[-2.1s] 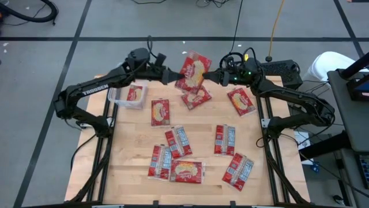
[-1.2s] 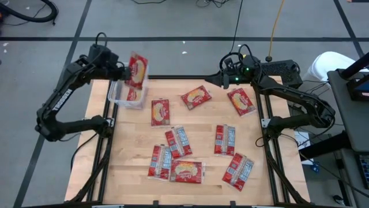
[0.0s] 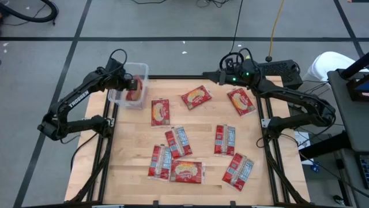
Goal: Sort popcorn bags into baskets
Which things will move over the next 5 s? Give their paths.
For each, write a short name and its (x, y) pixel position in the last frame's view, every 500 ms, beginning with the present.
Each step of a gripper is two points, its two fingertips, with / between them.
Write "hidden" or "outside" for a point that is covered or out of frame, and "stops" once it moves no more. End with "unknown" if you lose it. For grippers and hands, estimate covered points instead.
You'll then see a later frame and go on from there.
red popcorn bag: (196, 98) (196, 98) (196, 98) (196, 98) (196, 98) (196, 98) (196, 98) (195, 98) (190, 100) (186, 102) (186, 102)
robot's left gripper: (129, 86)/(133, 86) (129, 75)/(134, 76) (141, 78)/(144, 80) (151, 76)/(154, 79) (163, 81)/(166, 84) (165, 81)/(168, 84) (166, 84)/(169, 87) (169, 93)/(171, 96) (165, 90)/(168, 92) (162, 93)/(165, 95) (173, 100)/(176, 103)
robot's right gripper: (202, 74)/(203, 73) (198, 79)/(200, 78) (200, 95)/(203, 96) (211, 92)/(216, 92) (233, 87)/(239, 86) (217, 92)/(223, 92) (207, 96)/(214, 96) (203, 97)/(208, 97) (201, 101)/(201, 101) (199, 101)/(199, 101) (198, 105)/(202, 102)

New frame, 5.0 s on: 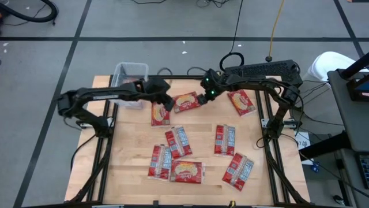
red popcorn bag: (186, 102) (186, 102) (185, 103) (185, 103) (188, 103) (191, 102) (193, 101) (196, 101) (198, 99) (199, 97) (205, 88)
robot's left gripper: (173, 99)/(176, 102) (181, 102)/(184, 105) (179, 107)/(180, 111) (180, 108)/(181, 112) (182, 109)/(182, 113) (182, 99)/(183, 103) (179, 100)/(183, 101) (187, 103)/(193, 99) (192, 104)/(197, 98) (197, 96)/(197, 96) (201, 85)/(201, 85)
robot's right gripper: (198, 103)/(202, 101) (198, 119)/(202, 117) (199, 113)/(200, 106) (200, 113)/(200, 106) (198, 111)/(198, 105) (198, 108)/(198, 107) (203, 106)/(203, 106) (203, 106)/(203, 106) (203, 106)/(203, 106) (202, 106)/(203, 105) (208, 104)/(211, 102)

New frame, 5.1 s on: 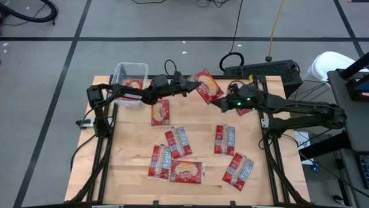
red popcorn bag: (206, 86) (199, 84) (194, 94) (190, 108) (189, 108) (189, 100) (189, 95) (187, 93) (180, 86) (169, 71) (157, 56)
robot's left gripper: (201, 84)/(201, 84) (194, 86)/(194, 86) (185, 85)/(185, 85) (184, 104)/(184, 104) (184, 103)/(184, 103) (186, 94)/(187, 91) (187, 89)/(187, 86) (186, 88)/(186, 87) (177, 79)/(177, 79) (164, 68)/(164, 68) (152, 54)/(152, 53)
robot's right gripper: (211, 102)/(213, 100) (215, 92)/(216, 93) (213, 103)/(213, 105) (197, 100)/(196, 104) (193, 103)/(193, 104) (194, 93)/(194, 93) (195, 88)/(195, 88) (195, 88)/(195, 88) (196, 84)/(196, 86) (199, 79)/(199, 81) (202, 74)/(202, 76)

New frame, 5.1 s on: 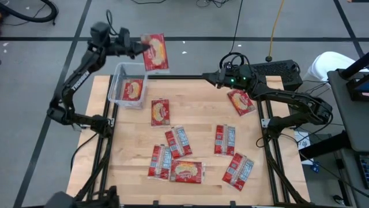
red popcorn bag: (155, 53) (138, 71) (132, 77) (130, 81) (130, 81) (131, 86) (131, 90) stops
robot's left gripper: (150, 47)/(150, 47) (136, 65)/(137, 65) (131, 72)/(131, 72) (131, 74)/(132, 74) (130, 74)/(132, 74) (128, 74)/(133, 74) (131, 77)/(136, 79) (130, 89)/(136, 90) (133, 85)/(141, 86) (135, 86)/(140, 87) (133, 79)/(137, 81)
robot's right gripper: (202, 74)/(202, 76) (202, 75)/(202, 77) (202, 75)/(202, 78) (200, 78)/(200, 80) (200, 78)/(200, 80) (200, 78)/(200, 80) (200, 78)/(200, 80) (199, 81)/(199, 83) stops

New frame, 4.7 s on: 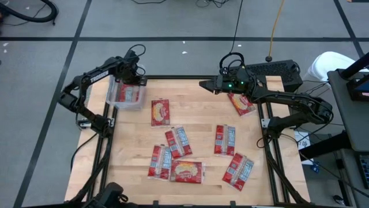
red popcorn bag: (130, 91) (130, 91) (131, 91) (128, 94) (130, 92) (135, 91) (138, 90) (139, 89) stops
red popcorn bag: (129, 91) (130, 91) (130, 91) (124, 95) (127, 94) (135, 91) (138, 90) (139, 89) (139, 88) (141, 87) (142, 87)
clear plastic basket: (126, 87) (127, 87) (127, 87) (124, 91) (127, 89) (132, 87) (134, 86) (135, 85) stops
robot's left gripper: (135, 84)/(140, 85) (133, 81)/(136, 84) (132, 86)/(135, 94) (130, 87)/(133, 95) (126, 88)/(130, 95) (130, 91)/(133, 99) (137, 94)/(137, 95) (138, 89)/(138, 89) (140, 93)/(142, 95) (141, 91)/(146, 96) (145, 92)/(146, 92)

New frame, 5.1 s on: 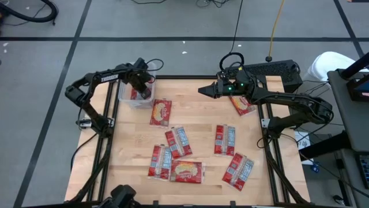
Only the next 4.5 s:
red popcorn bag: (142, 87) (142, 82) (142, 77) (147, 72) (155, 67) (164, 62) (172, 60) (176, 60) (179, 61) (177, 65)
robot's left gripper: (145, 91)/(145, 91) (144, 85)/(144, 86) (140, 81)/(140, 81) (143, 78)/(143, 78) (151, 70)/(151, 70) (160, 66)/(160, 66) (172, 66)/(172, 66) (176, 67)/(176, 67) (177, 65)/(176, 66) (159, 61)/(158, 61)
robot's right gripper: (198, 89)/(198, 91) (198, 89)/(198, 91) (198, 87)/(198, 89) (195, 81)/(194, 83) (182, 76)/(181, 77) (182, 73)/(178, 75) (180, 71)/(175, 72) (182, 69)/(177, 69) (181, 68)/(180, 68) (181, 66)/(181, 66)

